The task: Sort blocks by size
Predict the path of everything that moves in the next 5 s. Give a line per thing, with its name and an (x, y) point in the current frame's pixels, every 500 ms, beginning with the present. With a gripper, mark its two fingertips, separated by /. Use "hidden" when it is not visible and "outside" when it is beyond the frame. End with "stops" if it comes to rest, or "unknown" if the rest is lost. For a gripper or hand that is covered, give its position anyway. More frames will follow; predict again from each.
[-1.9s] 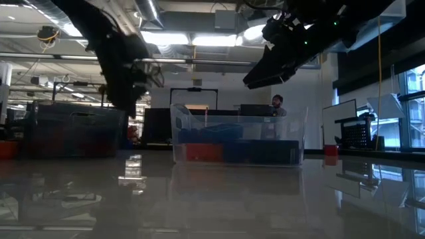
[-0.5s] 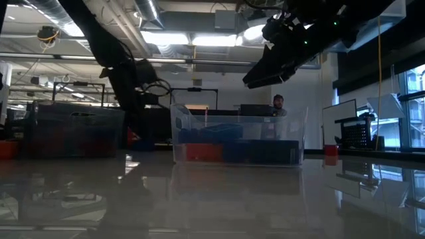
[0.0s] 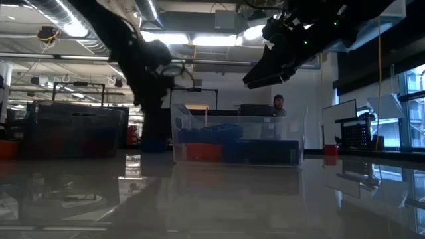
blue block: (154, 146) (154, 146) (154, 146) (154, 146) (158, 127) (187, 91) (202, 82) (206, 101) (204, 121) (202, 122) (201, 123)
robot's left gripper: (162, 128)/(162, 128) (155, 117)/(157, 118) (151, 137)/(154, 137) (153, 150)/(154, 151) (168, 128)/(168, 128) (192, 92)/(192, 91) (208, 78)/(207, 75) (210, 97)/(210, 95) (204, 84)/(201, 77) (159, 85)/(162, 84) (124, 110)/(133, 112)

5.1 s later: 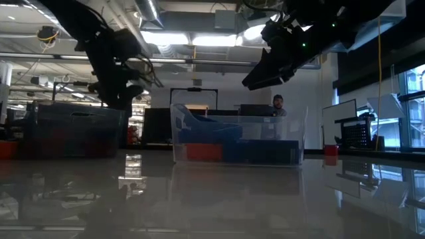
orange block: hidden hidden hidden hidden hidden (132, 147) (147, 148) (149, 149) stops
robot's left gripper: (122, 113)/(130, 116) (117, 122)/(125, 126) (112, 128)/(120, 132) (106, 138)/(114, 142) (107, 145)/(113, 150) (140, 145)/(145, 146) (159, 139)/(161, 139) (160, 120)/(155, 122) (154, 143)/(150, 145) (158, 138)/(153, 139) (154, 143)/(148, 145)

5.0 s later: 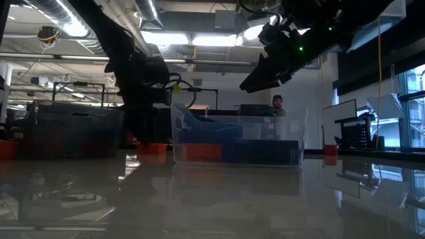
orange block: (151, 149) (150, 146) (165, 126) (211, 86) (240, 90) (249, 123) (251, 130) stops
grey translucent bin: (74, 129) (74, 129) (74, 129) (74, 129) (74, 129) (74, 129) (74, 129) (74, 130) (75, 131) (81, 132) (89, 132)
robot's left gripper: (154, 143)/(148, 145) (153, 153)/(149, 154) (161, 123)/(159, 123) (214, 81)/(212, 77) (245, 88)/(242, 83) (188, 70)/(186, 62) (89, 104)/(94, 98) (60, 123)/(64, 117) (102, 129)/(108, 120) (130, 123)/(140, 118) (115, 94)/(126, 95)

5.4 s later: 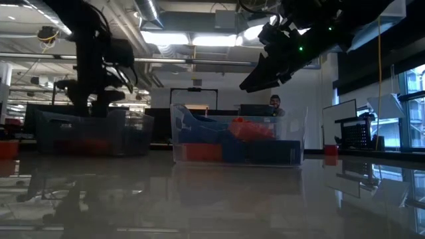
orange block: hidden hidden hidden hidden hidden hidden hidden (170, 94) (202, 86) (228, 101) (245, 123)
robot's left gripper: (86, 117)/(99, 122) (78, 135)/(91, 141) (101, 144)/(112, 148) (127, 135)/(137, 138) (121, 140)/(135, 141) (121, 150)/(133, 152) (134, 132)/(140, 133) (178, 85)/(181, 81) (212, 76)/(212, 70) (235, 98)/(234, 94) (217, 89)/(215, 81)
robot's right gripper: (241, 88)/(247, 92) (241, 88)/(247, 91) (241, 88)/(247, 91) (241, 88)/(247, 91) (241, 88)/(247, 91) (241, 88)/(247, 91) (240, 86)/(246, 90) (240, 86)/(246, 90) (239, 86)/(246, 90) (240, 87)/(247, 89) (246, 84)/(254, 86)

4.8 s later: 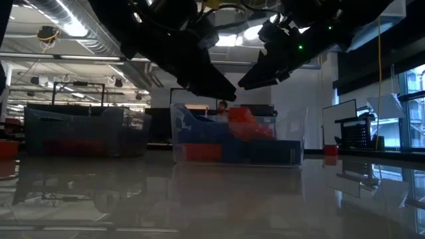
orange block: (242, 119) (249, 127) stops
small red block: (331, 150) (331, 150) (331, 150) (331, 150) (331, 150) (330, 150) (309, 134) (258, 110) hidden hidden hidden
robot's left gripper: (235, 98)/(234, 91) (187, 77)/(184, 68) (172, 89)/(168, 81) (173, 89)/(169, 81) (175, 87)/(171, 78) (175, 87)/(171, 79) (177, 84)/(173, 76) (162, 68)/(158, 57) (150, 62)/(144, 50) (137, 64)/(131, 51) (42, 82)/(32, 64)
robot's right gripper: (240, 86)/(245, 89) (272, 79)/(286, 77) (296, 112)/(312, 112) (311, 142)/(328, 139) (321, 155)/(335, 150) (325, 156)/(332, 153) (309, 144)/(313, 143) (243, 97)/(246, 99) (215, 114)/(220, 116) (227, 95)/(234, 100) (233, 91)/(236, 96)

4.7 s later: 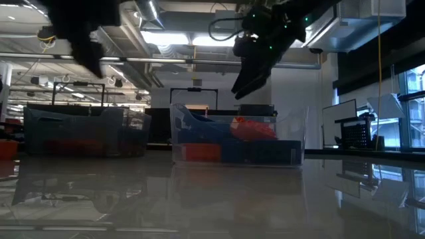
orange block: (2, 150) (2, 150) (2, 150) (2, 150) (9, 129) (69, 86) (160, 39) (207, 80) (240, 90) (252, 107) (264, 125)
robot's left gripper: (104, 77)/(97, 62) (17, 87)/(2, 69) outside outside outside (64, 56)/(55, 44) (158, 53)/(157, 46) (205, 90)/(206, 89) (236, 101)/(239, 99) (219, 74)/(220, 68) (119, 53)/(112, 39)
robot's right gripper: (234, 91)/(237, 98) (238, 90)/(241, 93) (252, 96)/(254, 99) (250, 95)/(252, 98) (259, 97)/(260, 101) (255, 73)/(255, 82) (263, 73)/(262, 81) (284, 56)/(285, 65) (290, 56)/(291, 63) (290, 78)/(291, 83) (267, 75)/(267, 84)

